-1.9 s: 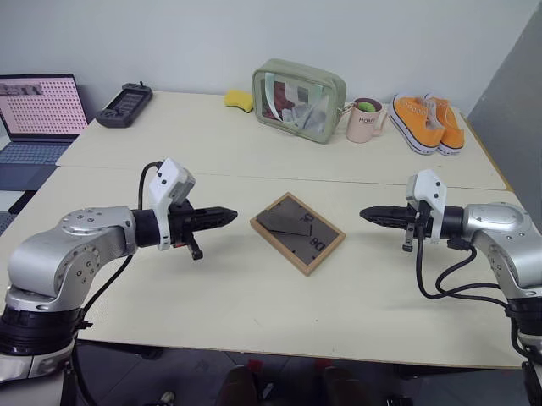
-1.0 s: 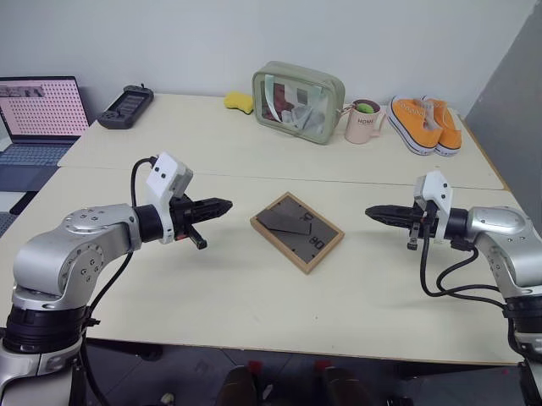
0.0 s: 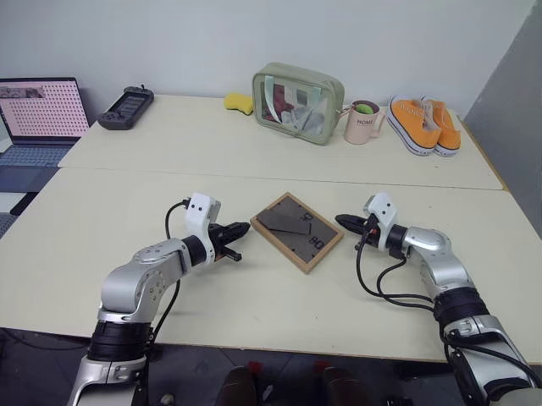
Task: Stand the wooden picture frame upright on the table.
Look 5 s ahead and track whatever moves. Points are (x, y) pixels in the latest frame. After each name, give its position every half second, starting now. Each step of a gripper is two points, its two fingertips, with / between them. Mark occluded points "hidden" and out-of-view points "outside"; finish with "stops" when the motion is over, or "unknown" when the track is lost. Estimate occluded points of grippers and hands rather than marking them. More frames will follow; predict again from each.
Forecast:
wooden picture frame: (297, 233) (297, 233) (299, 233) (299, 233) (299, 233) (299, 233) (296, 233) (291, 233) (289, 233) (287, 233) (284, 228)
left gripper: (251, 225)/(249, 223) (255, 232)/(253, 230) (267, 216)/(265, 214) (258, 231)/(256, 232) (253, 248)/(251, 249) (255, 246)/(253, 248) (256, 239)/(248, 248) (268, 239)/(257, 250) (272, 237)/(260, 249) (272, 235)/(259, 248) (272, 233)/(259, 243)
right gripper: (336, 217)/(335, 218) (334, 223)/(333, 225) (329, 239)/(328, 240) (338, 237)/(337, 240) (340, 238)/(339, 240) (340, 239)/(339, 242) (328, 241)/(327, 244) (321, 242)/(320, 244) (311, 240)/(310, 242) (316, 246)/(316, 249) (313, 247)/(312, 249)

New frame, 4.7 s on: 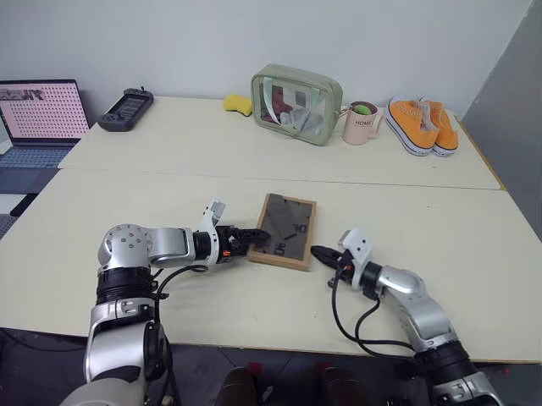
wooden picture frame: (285, 231) (284, 226) (283, 222) (284, 202) (285, 173) (286, 165) (289, 166) (292, 164) (296, 168) (287, 185) (297, 198)
left gripper: (271, 235)/(258, 246) (272, 231)/(260, 242) (273, 227)/(261, 237) (273, 215)/(261, 220) (270, 196)/(258, 194) (269, 190)/(257, 186) (272, 192)/(259, 188) (274, 189)/(261, 186) (280, 191)/(267, 191) (270, 201)/(260, 206) (280, 210)/(270, 218)
right gripper: (312, 247)/(311, 250) (314, 247)/(313, 249) (316, 246)/(315, 249) (322, 224)/(320, 228) (331, 187)/(327, 193) (328, 167)/(318, 179) (320, 168)/(307, 180) (319, 171)/(305, 184) (335, 179)/(326, 195) (368, 195)/(363, 213) (356, 183)/(350, 206)

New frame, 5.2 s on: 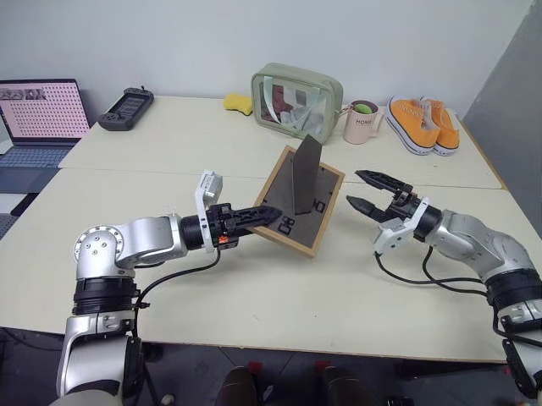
wooden picture frame: (297, 200) (300, 193) (307, 198) (312, 201) (312, 200) (310, 198) (310, 197) (307, 201) (305, 200) (282, 172) (271, 190)
left gripper: (282, 211)/(271, 219) (285, 206)/(274, 214) (292, 210)/(280, 218) (296, 213)/(284, 221) (295, 211)/(283, 219) (293, 210)/(281, 218) (294, 209)/(282, 217) (295, 202)/(279, 213) (279, 189)/(265, 198) (255, 231)/(232, 223) (227, 248)/(197, 231)
right gripper: (355, 172)/(346, 197) (346, 169)/(336, 194) (340, 175)/(334, 199) (335, 183)/(335, 199) (335, 182)/(335, 197) (335, 181)/(335, 196) (335, 180)/(335, 196) (331, 185)/(331, 200) (330, 186)/(329, 201) (302, 189)/(292, 199) (288, 214)/(276, 223)

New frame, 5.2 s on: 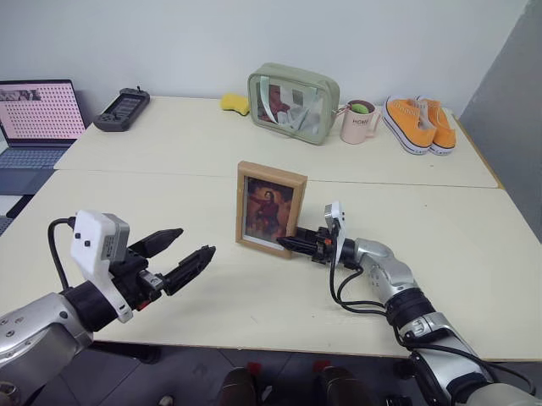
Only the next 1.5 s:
left gripper: (215, 248)/(183, 230) (213, 239)/(180, 221) (216, 234)/(184, 216) (230, 232)/(205, 212)
right gripper: (286, 230)/(276, 240) (289, 233)/(279, 242) (290, 228)/(283, 244) (331, 225)/(324, 246)

